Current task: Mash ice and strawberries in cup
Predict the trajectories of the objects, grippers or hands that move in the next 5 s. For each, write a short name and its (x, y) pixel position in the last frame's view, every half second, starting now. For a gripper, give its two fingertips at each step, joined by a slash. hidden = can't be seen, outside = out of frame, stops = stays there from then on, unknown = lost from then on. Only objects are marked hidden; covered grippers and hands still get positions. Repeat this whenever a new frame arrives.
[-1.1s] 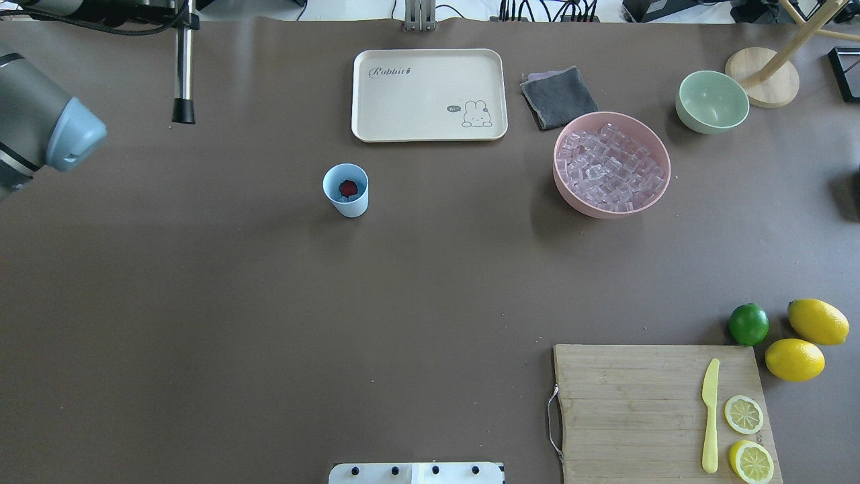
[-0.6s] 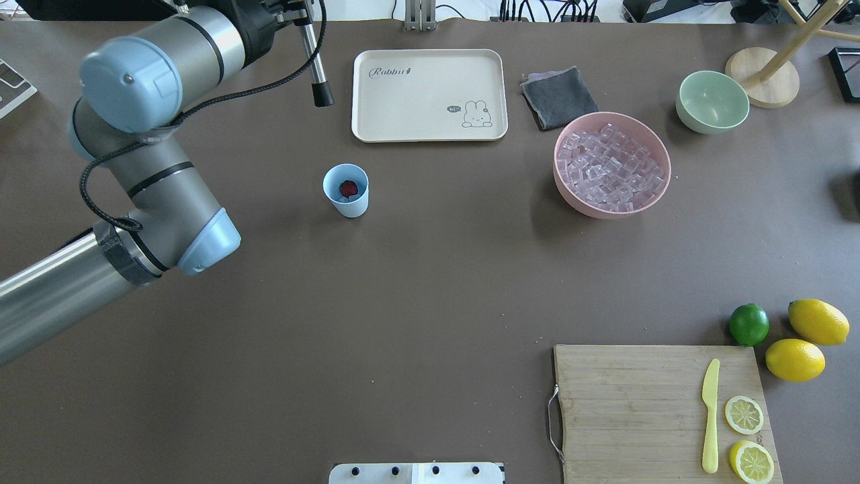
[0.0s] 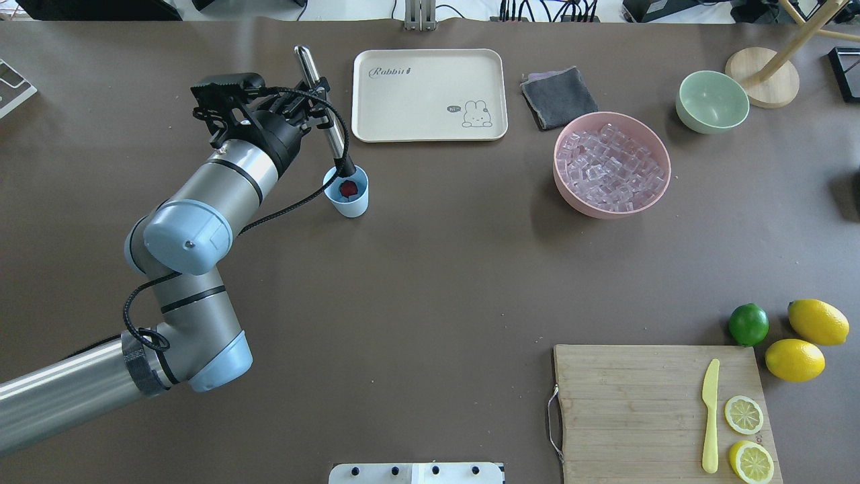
steel muddler with black tip: (324, 112) (316, 125) (312, 117) (323, 140) (284, 122) (146, 81) (98, 134) (67, 205) (42, 254) (38, 245) (38, 245)
robot's left gripper: (310, 81)/(324, 81) (301, 99)/(315, 99) (293, 82)/(307, 82) (308, 119)/(322, 118) (291, 85)/(305, 84) (150, 35)/(162, 32) (11, 136)/(22, 132) (33, 223)/(45, 221) (51, 222)/(63, 224) (5, 194)/(39, 202) outside

